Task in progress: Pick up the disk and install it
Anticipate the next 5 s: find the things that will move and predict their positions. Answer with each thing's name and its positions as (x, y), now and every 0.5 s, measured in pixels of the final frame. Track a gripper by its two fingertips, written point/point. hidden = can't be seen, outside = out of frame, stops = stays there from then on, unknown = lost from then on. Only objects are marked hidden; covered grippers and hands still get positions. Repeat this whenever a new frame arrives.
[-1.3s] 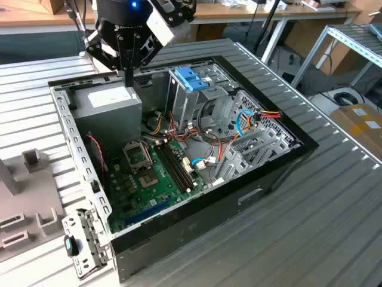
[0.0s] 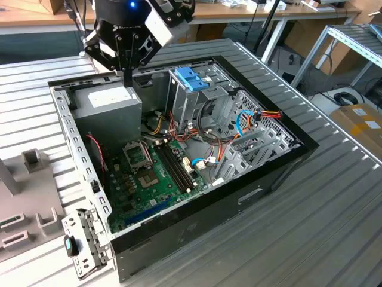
gripper: (128, 87)/(128, 87) (127, 88)/(127, 88) (126, 88)/(126, 88) (125, 88)/(125, 88) (124, 88)/(123, 88) (122, 89)/(122, 89) (121, 89)/(121, 89) (120, 89)/(120, 89) (119, 89)/(119, 89) stops

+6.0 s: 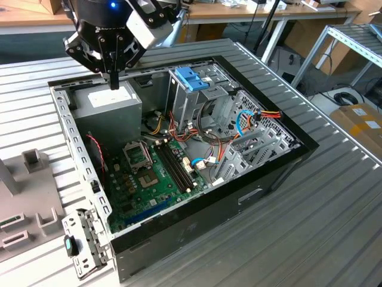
gripper: (115, 90)/(115, 90) (114, 90)/(114, 90) (113, 91)/(113, 91) (111, 91)/(111, 91) (110, 91)/(110, 91) (109, 91)/(109, 91) (108, 92)/(108, 92) (107, 92)/(107, 92) (105, 92)/(105, 92) stops

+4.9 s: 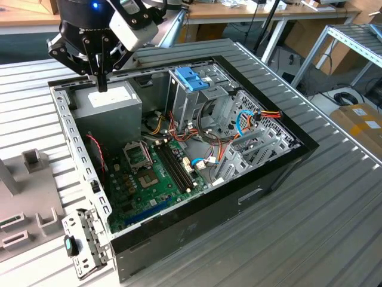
gripper: (103, 93)/(103, 93) (102, 93)/(102, 93) (102, 93)/(102, 93) (101, 93)/(101, 93) (101, 93)/(100, 93) (100, 94)/(100, 94) (99, 94)/(99, 94) (98, 94)/(98, 94) (97, 94)/(97, 94) stops

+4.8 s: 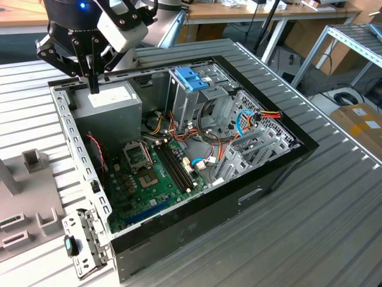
gripper: (95, 94)/(95, 95) (94, 95)/(94, 95) (93, 95)/(93, 95) (92, 95)/(92, 95) (91, 95)/(91, 95) (90, 96)/(90, 96) (88, 96)/(88, 96) (87, 96)/(86, 96) (84, 97)/(84, 97) (83, 97)/(83, 97) (81, 98)/(81, 98)

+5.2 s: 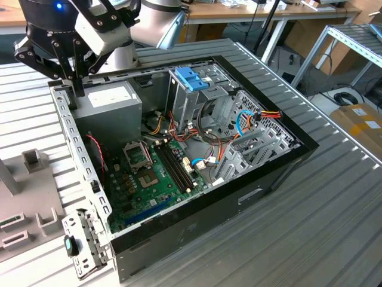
gripper: (80, 98)/(80, 98) (78, 98)/(78, 98) (77, 99)/(77, 99) (75, 99)/(75, 99) (74, 99)/(74, 99) (73, 99)/(72, 99) (71, 100)/(71, 100) (69, 100)/(69, 100) (68, 101)/(68, 101) (65, 101)/(65, 101) (63, 101)/(63, 102)

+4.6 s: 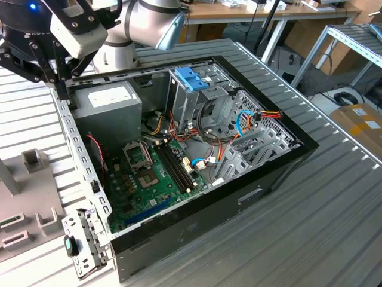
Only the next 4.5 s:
gripper: (65, 101)/(65, 101) (63, 102)/(63, 102) (61, 102)/(60, 102) (59, 103)/(59, 103) (57, 103)/(57, 103) (55, 103)/(55, 103) (53, 104)/(53, 104) (52, 104)/(52, 104) (50, 104)/(50, 104) (48, 105)/(48, 105)

